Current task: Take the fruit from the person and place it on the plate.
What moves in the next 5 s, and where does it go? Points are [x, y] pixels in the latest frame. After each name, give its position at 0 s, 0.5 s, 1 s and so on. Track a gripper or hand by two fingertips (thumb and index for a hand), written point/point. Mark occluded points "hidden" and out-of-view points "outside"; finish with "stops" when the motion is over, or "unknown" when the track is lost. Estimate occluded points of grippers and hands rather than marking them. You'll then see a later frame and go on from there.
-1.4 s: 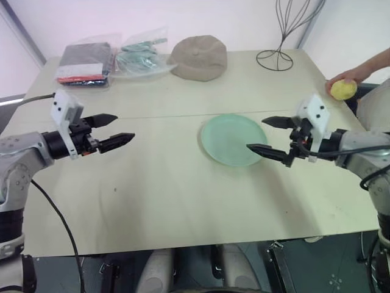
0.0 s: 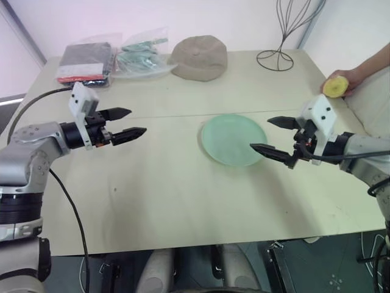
yellow pear: [335, 86] [230, 65] [177, 62] [174, 66] [175, 70] [175, 74] [185, 81] [210, 96] [236, 123] [237, 138] [235, 147]
left gripper: [132, 111]/[147, 129] [135, 100]/[152, 116] [151, 79]/[170, 89] [162, 68]/[180, 68] [165, 70]/[181, 70] [167, 73]/[181, 72] [178, 78]/[190, 82] [202, 87]/[212, 103] [231, 112]/[236, 130] [234, 128]/[238, 146] [231, 137]/[235, 160]
right gripper: [267, 120]/[250, 145] [268, 113]/[249, 137] [268, 109]/[248, 133] [268, 110]/[248, 133] [268, 111]/[248, 134] [269, 112]/[249, 135] [270, 113]/[249, 136] [270, 113]/[250, 137] [290, 124]/[267, 147] [296, 136]/[272, 160] [297, 141]/[272, 164]
person's hand: [346, 90]/[323, 90] [227, 57]/[221, 56] [167, 48]/[167, 48] [164, 54]/[166, 52] [166, 56]/[169, 55] [167, 59]/[171, 58] [212, 69]/[213, 68] [322, 92]/[316, 88] [343, 97]/[333, 93] stops

